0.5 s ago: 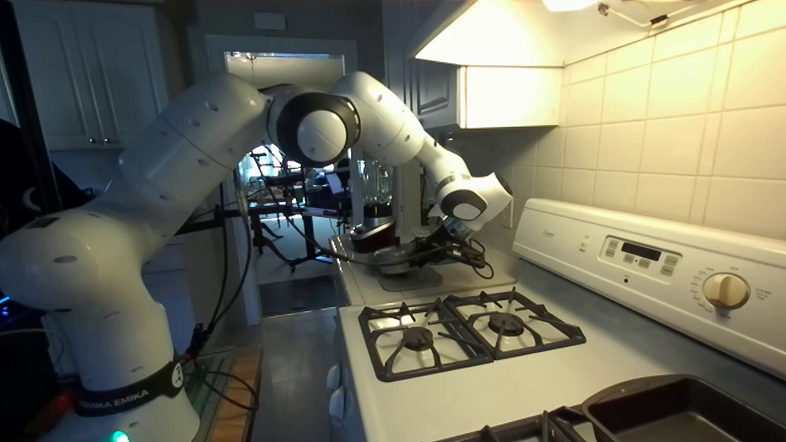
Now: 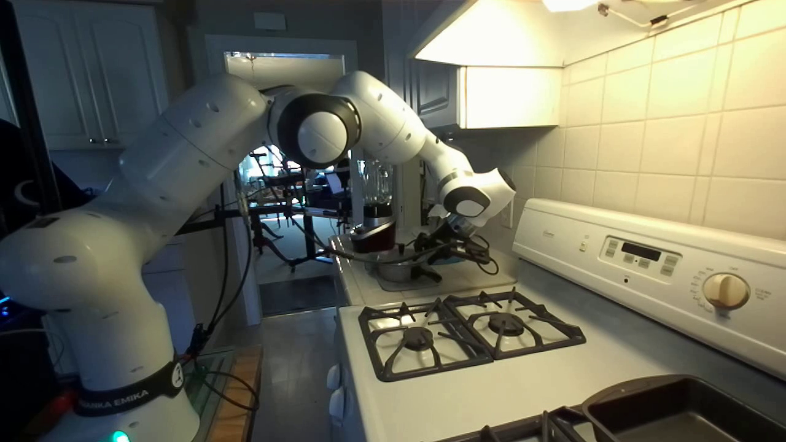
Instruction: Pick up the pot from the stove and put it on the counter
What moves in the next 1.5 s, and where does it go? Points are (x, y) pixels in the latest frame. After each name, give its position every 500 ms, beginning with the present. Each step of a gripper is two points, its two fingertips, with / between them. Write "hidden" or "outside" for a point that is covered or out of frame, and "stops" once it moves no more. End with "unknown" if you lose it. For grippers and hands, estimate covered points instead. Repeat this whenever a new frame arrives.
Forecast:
gripper: (428, 264)/(415, 261) (449, 251)/(425, 247) (458, 243)/(432, 243) (459, 244)/(431, 247)

